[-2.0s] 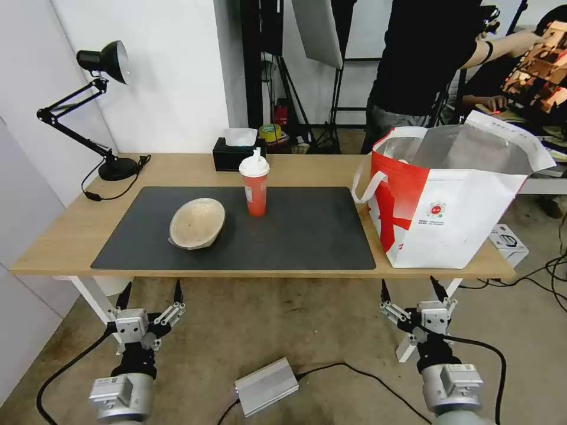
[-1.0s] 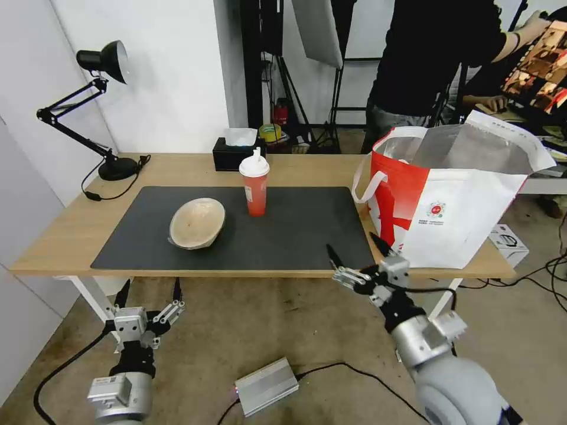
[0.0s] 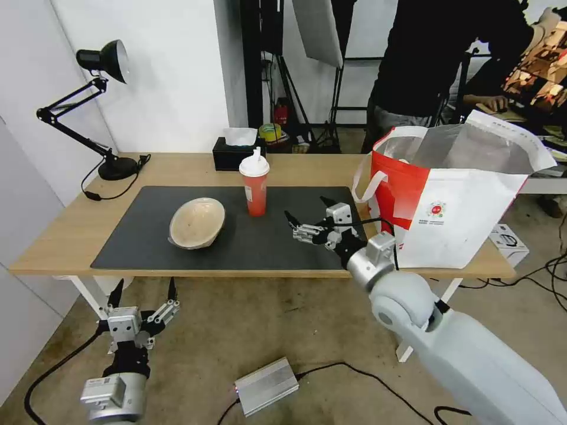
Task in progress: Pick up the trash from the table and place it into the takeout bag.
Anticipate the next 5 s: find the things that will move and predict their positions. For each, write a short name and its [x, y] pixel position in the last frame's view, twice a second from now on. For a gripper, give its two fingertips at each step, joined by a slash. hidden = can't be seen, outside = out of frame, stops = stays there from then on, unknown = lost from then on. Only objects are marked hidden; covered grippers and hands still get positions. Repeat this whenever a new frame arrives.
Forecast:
robot's right gripper: [322, 198]/[287, 213] [310, 191]/[276, 205] [291, 187]/[258, 200] [280, 188]/[247, 201] [279, 191]/[247, 203] [283, 185]/[251, 195] [289, 186]/[258, 194] [290, 189]/[260, 197] [286, 191]/[258, 198] [284, 191]/[256, 198] [279, 189]/[250, 196]

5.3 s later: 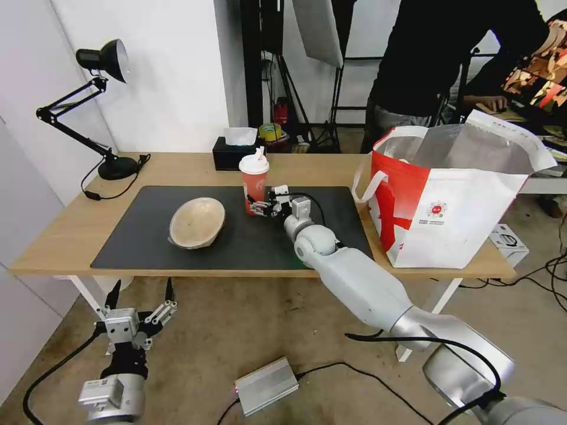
red drink cup with white lid and straw: [254, 183] [255, 181] [254, 180] [257, 178] [264, 176] [271, 178] [275, 176] [277, 169] [277, 159] [275, 138] [277, 118]
robot's left gripper: [118, 284]/[171, 280] [119, 285]/[171, 281] [120, 285]/[172, 281] [123, 285]/[174, 281] [125, 285]/[176, 281] [124, 286]/[175, 282] [124, 285]/[175, 281] [124, 284]/[175, 280] [126, 284]/[177, 281] [127, 284]/[178, 282] [130, 284]/[181, 282]
robot's right gripper: [277, 189]/[248, 196] [274, 187]/[247, 194] [271, 189]/[244, 195] [267, 186]/[246, 191] [261, 190]/[251, 192] [262, 191]/[261, 192] [273, 187]/[272, 187] [273, 180]/[271, 180] [272, 172]/[271, 172] [268, 154]/[267, 155] [270, 137]/[269, 137]

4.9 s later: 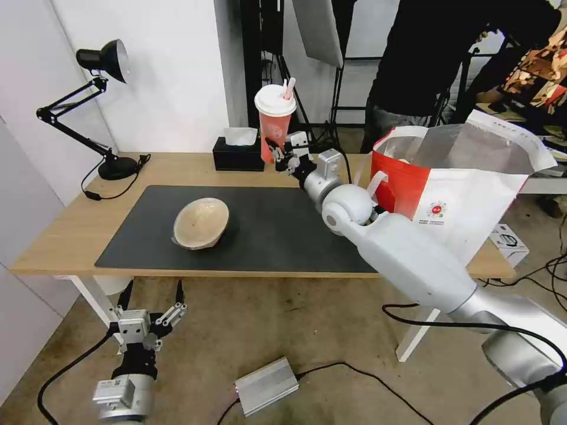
red drink cup with white lid and straw: [275, 121] [285, 107] [313, 86] [344, 68] [373, 56] [392, 69] [412, 78] [419, 85] [426, 92] [428, 99] [423, 107]
robot's right gripper: [269, 139]/[267, 140] [281, 125]/[279, 126] [308, 106]/[306, 106] [333, 82]/[332, 83] [364, 82]/[362, 83] [384, 93]/[383, 94] [405, 101]/[404, 102] [421, 110]/[420, 111] [428, 111]/[427, 112] [430, 115]/[429, 117] [432, 126]/[431, 127]

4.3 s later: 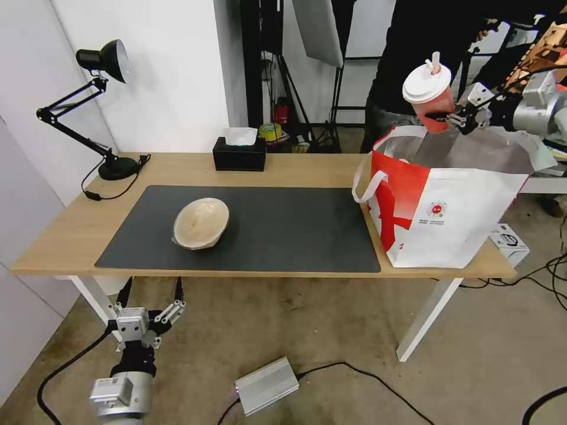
red drink cup with white lid and straw: [431, 96] [425, 103] [420, 111] [412, 115] [408, 119] [418, 126] [435, 131] [445, 141] [433, 153] hidden hidden
robot's right gripper: [430, 113]/[429, 114] [428, 122]/[427, 124] [433, 128]/[432, 130] [417, 127]/[416, 129] [409, 134]/[409, 135] [424, 139]/[423, 140] [438, 144]/[438, 146] [448, 153]/[448, 154] [453, 150]/[450, 162] [457, 139]/[450, 165] [452, 120]/[444, 146]

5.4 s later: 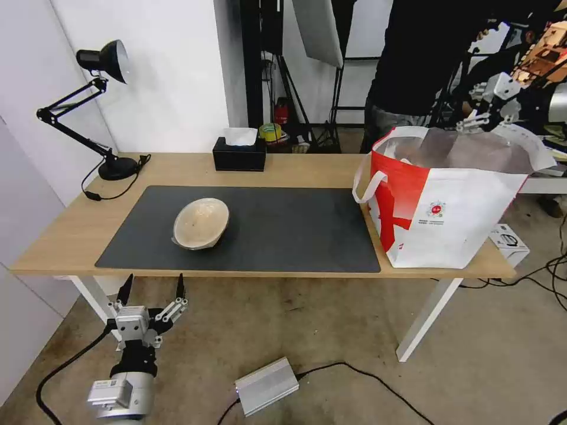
robot's right gripper: [444, 97]/[433, 122] [419, 86]/[397, 105] [445, 98]/[406, 108] [453, 140]/[409, 146] [452, 165]/[406, 171] [448, 187]/[400, 195] [435, 216]/[387, 225] [447, 244]/[399, 245] [430, 261]/[384, 261] [425, 271]/[380, 272] [425, 272]/[381, 272]

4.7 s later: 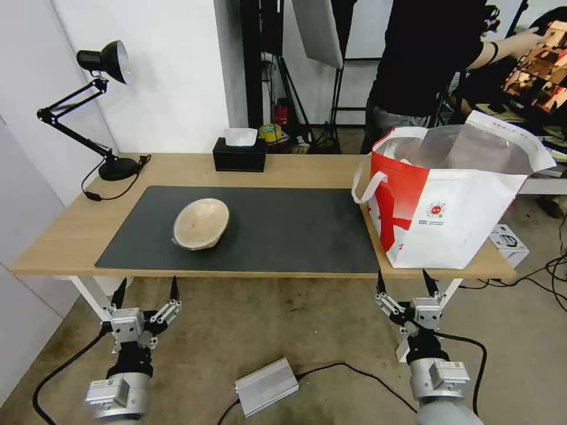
robot's left gripper: [124, 282]/[175, 279] [123, 281]/[175, 278] [120, 281]/[172, 278] [118, 281]/[171, 278] [119, 282]/[172, 278] [119, 282]/[172, 278] [116, 279]/[170, 276] [111, 263]/[167, 260] [141, 240]/[195, 256] [185, 244]/[223, 280] [186, 247]/[215, 283]
robot's right gripper: [425, 273]/[380, 273] [426, 272]/[382, 272] [429, 274]/[385, 274] [426, 276]/[382, 277] [423, 284]/[381, 285] [422, 287]/[380, 288] [421, 285]/[380, 287] [420, 283]/[379, 284] [415, 278]/[374, 280] [413, 277]/[373, 280] [408, 277]/[368, 279]

